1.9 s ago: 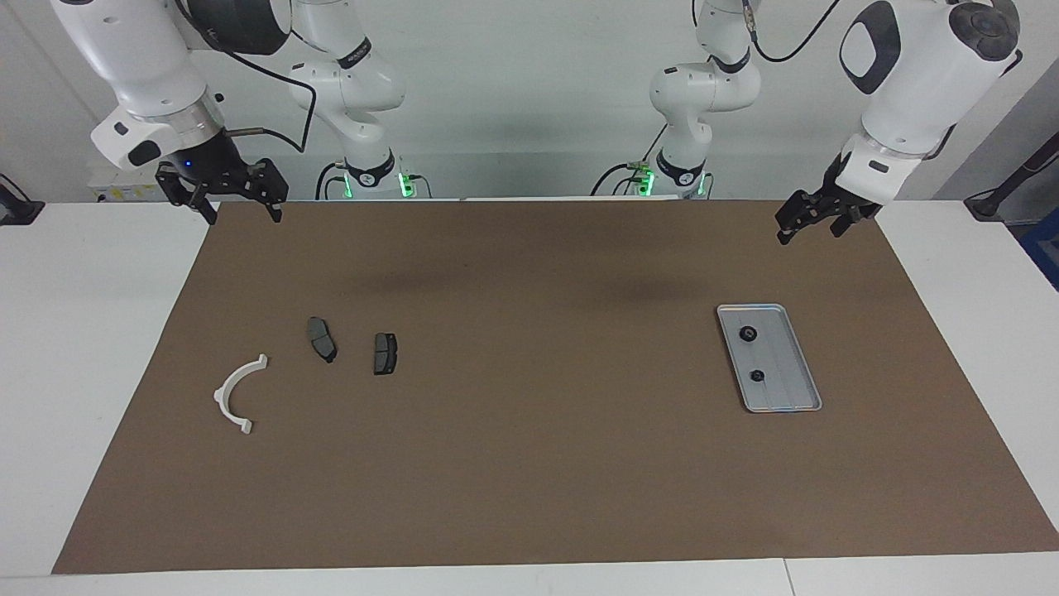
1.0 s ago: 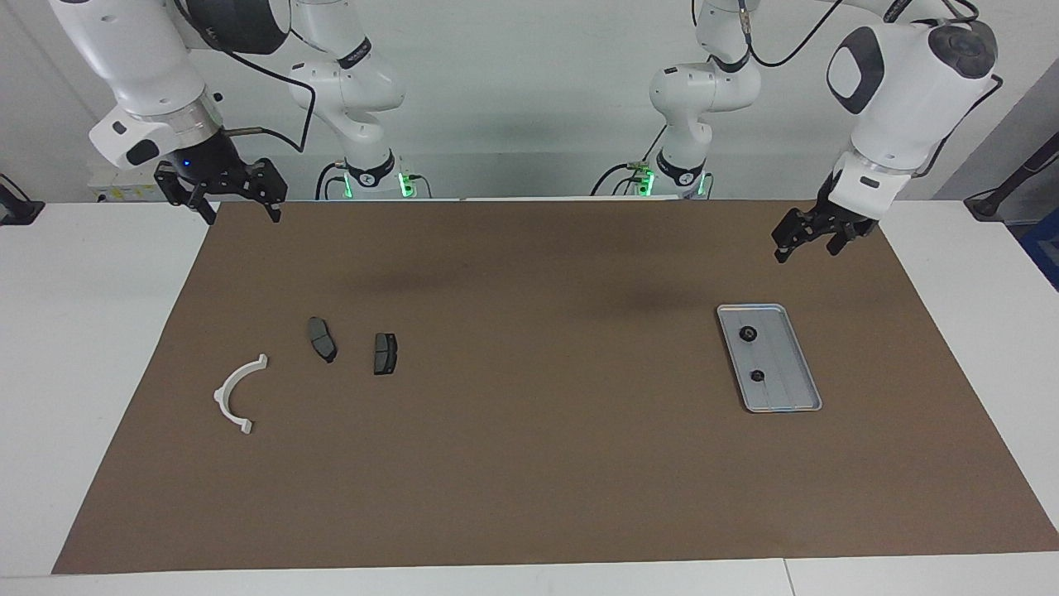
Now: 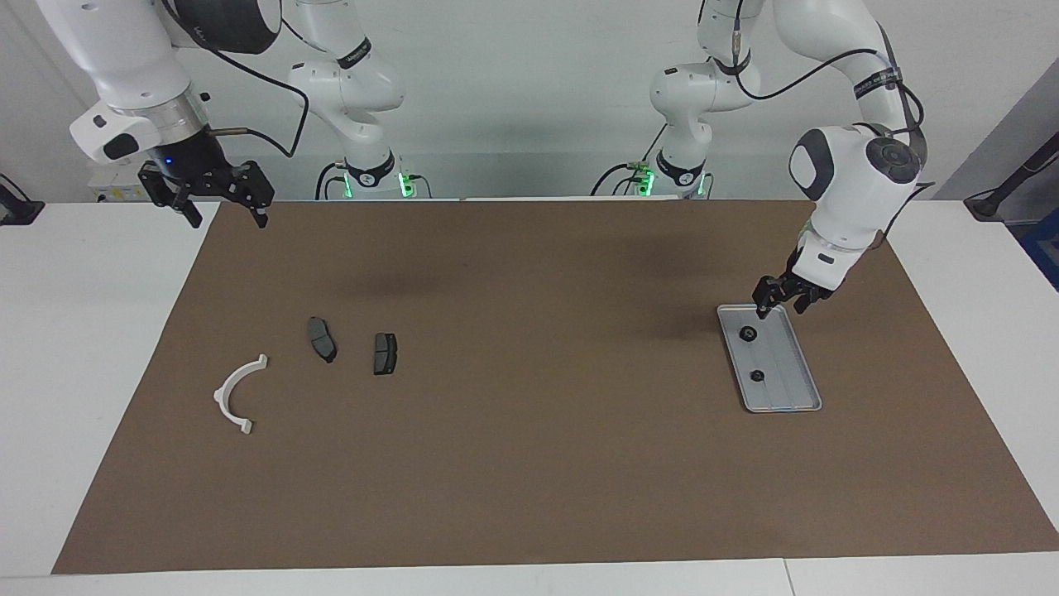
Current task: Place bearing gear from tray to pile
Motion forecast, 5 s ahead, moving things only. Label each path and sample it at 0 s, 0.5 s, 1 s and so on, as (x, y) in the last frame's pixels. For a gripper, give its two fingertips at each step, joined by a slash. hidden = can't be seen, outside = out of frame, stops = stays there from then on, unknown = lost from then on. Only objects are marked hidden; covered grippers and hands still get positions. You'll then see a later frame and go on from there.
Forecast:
larger black bearing gear: (748, 333) (748, 333) (748, 333) (748, 333) (748, 333) (747, 334) (660, 334) (574, 337) (541, 341) stops
robot's left gripper: (765, 316)/(800, 310) (752, 330)/(783, 326) (745, 338)/(771, 336) (740, 337)/(765, 335) (740, 336)/(761, 334) (749, 339)/(764, 337) (658, 341)/(673, 336) (556, 341)/(571, 335) (533, 346)/(547, 340) (532, 348)/(552, 338) (578, 354)/(615, 332)
robot's right gripper: (199, 222)/(260, 223) (195, 227)/(257, 228) (201, 224)/(262, 225) (204, 225)/(265, 225) (217, 227)/(278, 226) (221, 228)/(281, 227) (227, 228)/(286, 226) (223, 228)/(283, 227) (227, 230)/(285, 229) (228, 247)/(285, 247) (248, 298)/(303, 296)

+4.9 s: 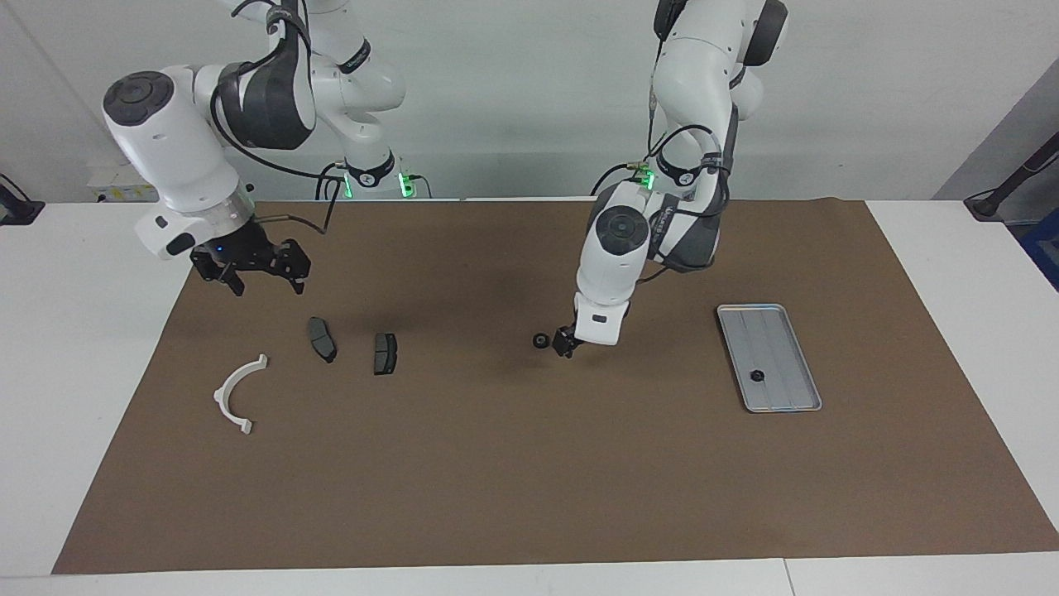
robot's left gripper: (568, 356)/(604, 333) (657, 348)/(696, 331) (711, 359)/(752, 347) (755, 362)/(799, 352) (756, 366)/(796, 358) (752, 376)/(783, 370) (750, 379)/(780, 373) (750, 380)/(775, 375) (755, 380)/(768, 377) (757, 380)/(768, 377) (747, 379)/(757, 376)
robot's right gripper: (242, 291)/(298, 289) (333, 326)/(386, 326) (439, 327)/(489, 326) (502, 318)/(549, 319) (513, 342)/(559, 342) (519, 344)/(565, 344) (519, 345)/(563, 345) (526, 336)/(569, 336) (522, 337)/(565, 337) (524, 338)/(561, 337) (534, 337)/(550, 337)

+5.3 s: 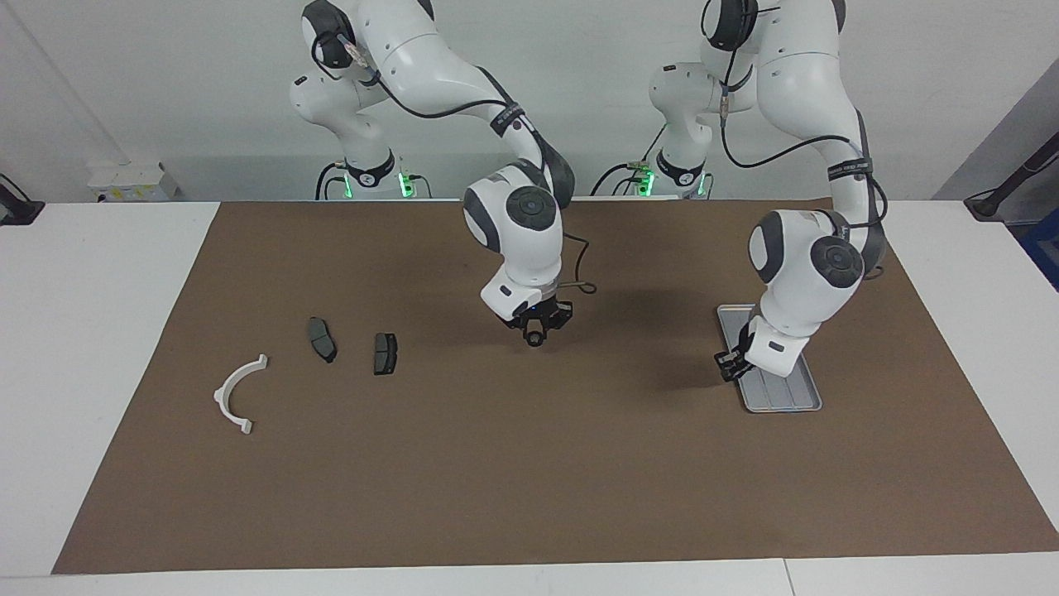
larger black bearing gear: (534, 338) (432, 354) (340, 372) (283, 386) (291, 389) (286, 396) stops
smaller black bearing gear: (728, 374) (627, 361) (573, 347) (548, 343) stops
robot's left gripper: (728, 379)/(739, 376) (629, 367)/(640, 362) (555, 341)/(565, 336) (548, 349)/(557, 344) (546, 346)/(555, 341) (544, 344)/(553, 339) (538, 347)/(565, 334) (603, 332)/(640, 309) (706, 281)/(748, 262) (777, 240)/(820, 225) (784, 239)/(828, 226)
robot's right gripper: (526, 336)/(542, 336) (424, 351)/(443, 349) (284, 374)/(304, 368) (272, 386)/(292, 380) (283, 388)/(301, 382) (275, 396)/(293, 389) (277, 397)/(294, 391) (266, 400)/(304, 385) (311, 387)/(354, 376) (424, 337)/(467, 333) (490, 311)/(531, 311)

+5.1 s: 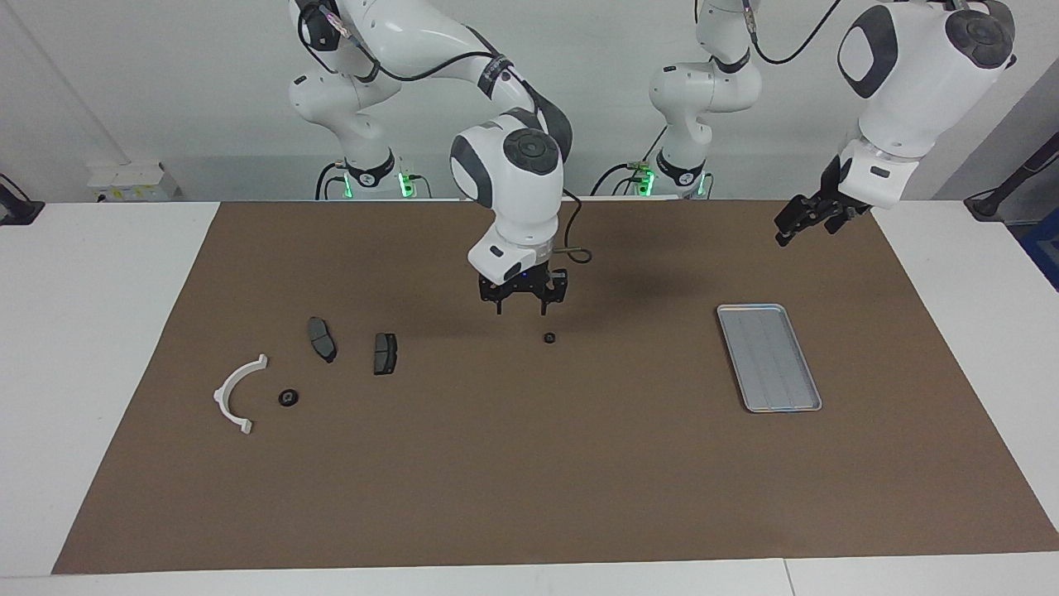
smaller black bearing gear: (549, 338) (549, 338) (549, 338) (549, 338) (549, 338) (549, 338) (549, 338) (504, 348) (407, 367) (331, 382) (330, 382)
robot's right gripper: (500, 311)/(541, 312) (525, 324)/(563, 325) (529, 334)/(566, 334) (529, 339)/(565, 339) (529, 340)/(563, 340) (532, 340)/(563, 340) (541, 341)/(554, 341) (522, 344)/(534, 344) (392, 369)/(406, 367) (325, 386)/(338, 382) (335, 385)/(348, 381)

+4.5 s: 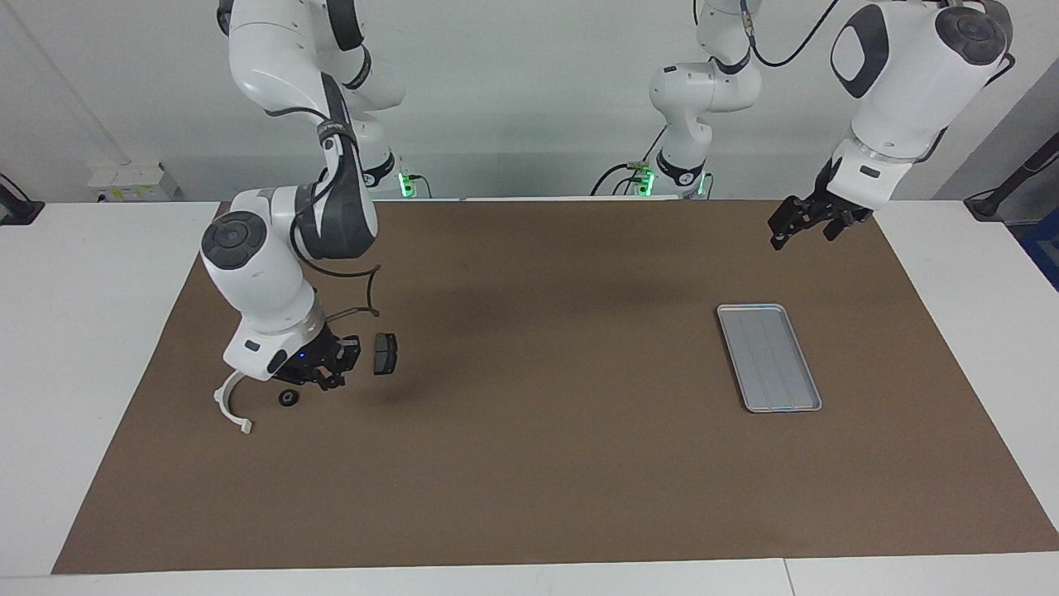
robot's right gripper: (326, 386)/(339, 382) (336, 386)/(349, 382) (321, 388)/(334, 384) (320, 390)/(332, 386) (320, 396)/(332, 391) (322, 395)/(334, 391) (307, 399)/(349, 383) (298, 374)/(346, 361) (278, 270)/(338, 256) (255, 232)/(317, 222) (235, 227)/(299, 220)

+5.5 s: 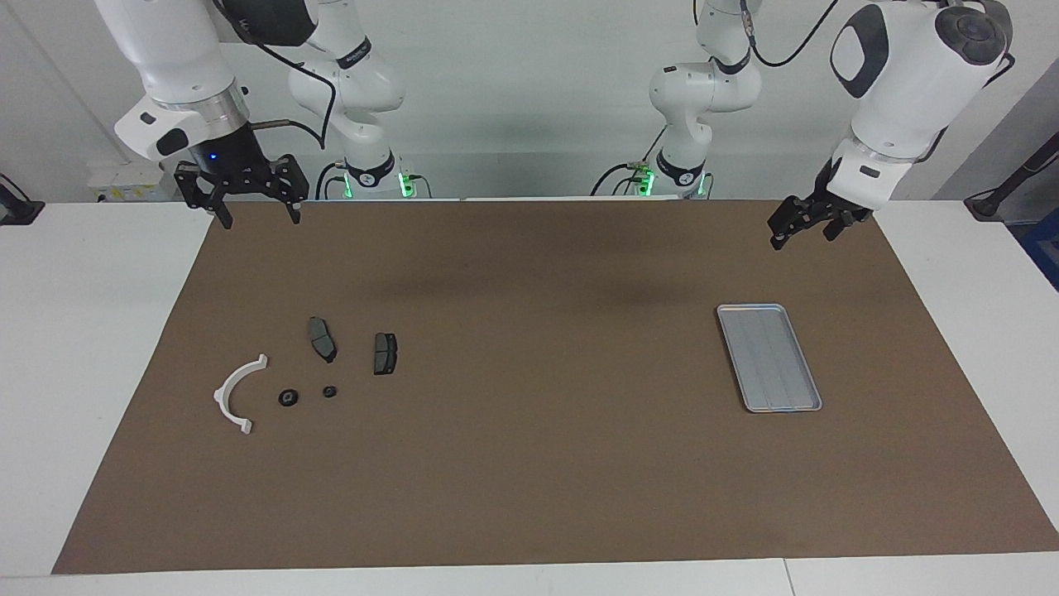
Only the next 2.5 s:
robot's right gripper: (230, 223)/(293, 219) (235, 217)/(297, 213) (215, 215)/(276, 214) (210, 214)/(271, 214) (219, 215)/(279, 213) (220, 215)/(280, 213)

